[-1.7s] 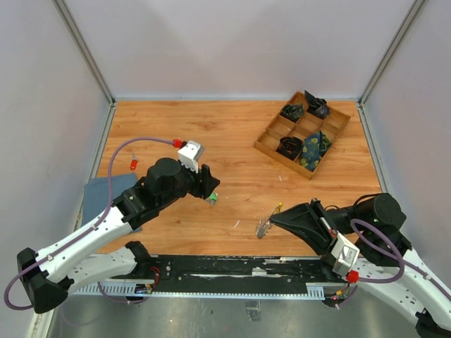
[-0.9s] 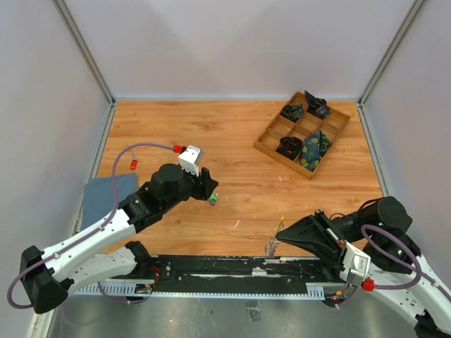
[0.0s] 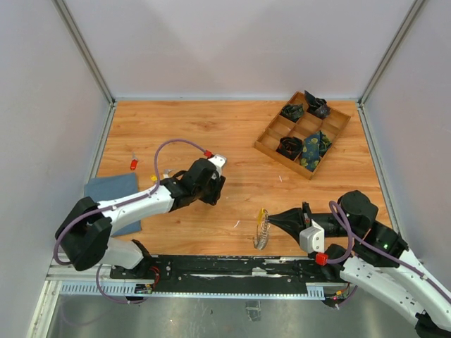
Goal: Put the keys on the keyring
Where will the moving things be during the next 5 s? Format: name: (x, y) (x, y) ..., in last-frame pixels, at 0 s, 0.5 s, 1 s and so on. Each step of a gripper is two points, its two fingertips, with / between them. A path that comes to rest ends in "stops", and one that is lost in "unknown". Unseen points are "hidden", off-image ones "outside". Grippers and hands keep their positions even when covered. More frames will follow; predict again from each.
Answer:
large metal keyring with yellow grip: (261, 230) (261, 231) (260, 227) (259, 228) (261, 224) (263, 211) (258, 213) (247, 214) (245, 222) (243, 213) (245, 205)
key with green tag: hidden (213, 199) hidden hidden hidden (224, 193) (233, 186) (237, 190) (242, 194) stops
robot's left gripper: (210, 191)/(219, 196) (215, 194)/(220, 197) (214, 197)/(219, 201) (215, 199)/(217, 201) (215, 198)/(215, 198) (222, 194)/(222, 194) (231, 183)/(231, 183) (236, 190)/(236, 190) (241, 193)/(241, 193) stops
robot's right gripper: (267, 219)/(267, 219) (267, 220)/(267, 219) (265, 220)/(265, 220) (265, 220)/(265, 220) (265, 215)/(265, 215) (266, 208)/(266, 208) (259, 211)/(259, 211) (253, 206)/(253, 206) (250, 205)/(250, 205) (248, 198)/(248, 197) (247, 194)/(247, 194)

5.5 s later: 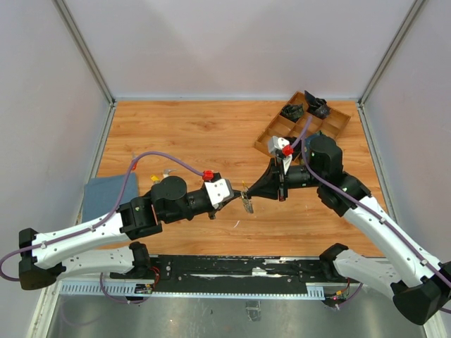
large metal keyring with yellow grip: (247, 199) (246, 203) (242, 205) (246, 197) (249, 188) (251, 186) (253, 186) (254, 187) (254, 187) (252, 180) (250, 195)
robot's left gripper: (241, 195)/(241, 195) (241, 194)/(241, 194) (241, 193)/(241, 193) (235, 185)/(238, 191) (232, 171)/(237, 181) (242, 170)/(245, 179) (248, 169)/(251, 178) (253, 171)/(255, 177) (257, 176)/(257, 176) (254, 168)/(254, 168) (253, 184)/(253, 184)
robot's right gripper: (247, 192)/(247, 192) (247, 190)/(247, 190) (245, 186)/(245, 185) (247, 179)/(247, 179) (254, 176)/(254, 176) (259, 170)/(259, 170) (256, 171)/(257, 171) (258, 176)/(258, 176) (259, 177)/(259, 176) (269, 187)/(269, 175) (267, 190)/(267, 180)

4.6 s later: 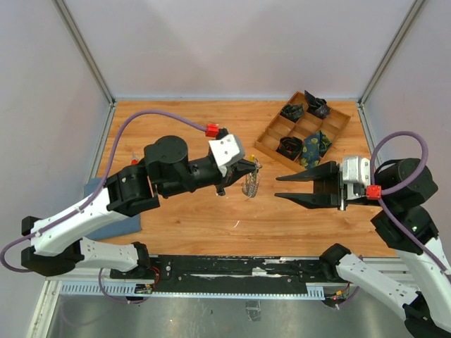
large metal keyring with yellow grip: (251, 178) (249, 201) (246, 200) (244, 200) (244, 200) (248, 203) (252, 206) (254, 204) (257, 202) (258, 200) (253, 205)
key with green tag: hidden hidden hidden hidden (245, 199) hidden hidden (254, 196) (257, 196) (258, 194) (251, 198)
robot's left gripper: (255, 167)/(255, 167) (252, 188)/(252, 188) (245, 191)/(245, 191) (245, 192)/(245, 192) (243, 191)/(243, 191) (239, 180)/(242, 189) (248, 185)/(250, 197) (251, 193)/(251, 193) (253, 192)/(253, 192) (257, 193)/(257, 193) (252, 188)/(252, 188)
robot's right gripper: (274, 190)/(274, 177) (264, 191)/(264, 182) (252, 195)/(252, 187) (245, 194)/(245, 189) (245, 192)/(245, 191) (250, 191)/(250, 191) (256, 192)/(256, 191) (256, 192)/(256, 191) (260, 187)/(260, 186) (260, 184)/(260, 184) (264, 187)/(264, 186)

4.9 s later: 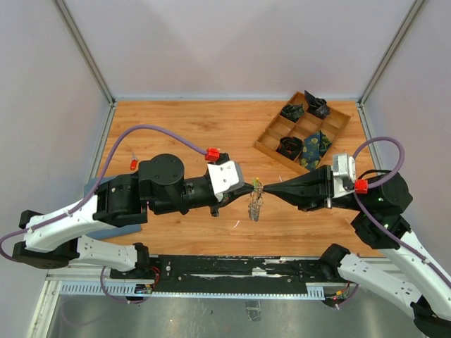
large metal keyring with yellow grip: (255, 201) (242, 227) (241, 236) (241, 236) (241, 236) (240, 234) (239, 230) (245, 220) stops
key with green tag: (256, 192) (224, 239) (206, 221) stops
robot's left gripper: (253, 189)/(253, 189) (250, 184)/(250, 184) (239, 173)/(239, 173) (215, 176)/(220, 178) (206, 180)/(212, 182) (196, 178)/(203, 181) (195, 180)/(202, 182) (195, 179)/(203, 181) (203, 201)/(210, 203) (196, 198)/(204, 200) (192, 193)/(200, 195)
robot's right gripper: (263, 186)/(263, 186) (265, 184)/(265, 183) (265, 182)/(271, 173) (260, 207)/(269, 198) (249, 227)/(259, 216) (248, 225)/(255, 211) (248, 221)/(251, 215) (259, 203)/(269, 192) (253, 209)/(259, 198) (244, 235)/(240, 226) (235, 234)/(232, 230)

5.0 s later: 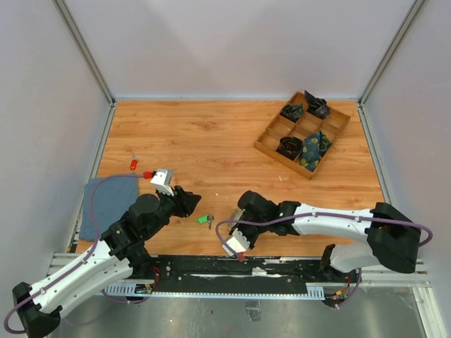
large metal keyring with yellow grip: (244, 222) (241, 223) (240, 223) (238, 224) (236, 221) (237, 208) (242, 208) (235, 220) (239, 217) (235, 213) (237, 217)
robot's left gripper: (192, 194)/(200, 195) (191, 194)/(199, 195) (191, 193)/(199, 195) (191, 193)/(199, 195) (200, 187)/(206, 192) (217, 191)/(221, 198) (231, 193)/(235, 205) (237, 197)/(239, 203) (239, 202)/(239, 202) (234, 206)/(234, 206) (235, 208)/(235, 208)
robot's right gripper: (235, 234)/(232, 230) (236, 235)/(233, 232) (232, 233)/(232, 232) (229, 229)/(229, 229) (230, 216)/(230, 215) (238, 198)/(238, 198) (240, 201)/(240, 200) (240, 202)/(240, 202) (242, 203)/(242, 199) (243, 207)/(244, 197) (239, 208)/(239, 202)

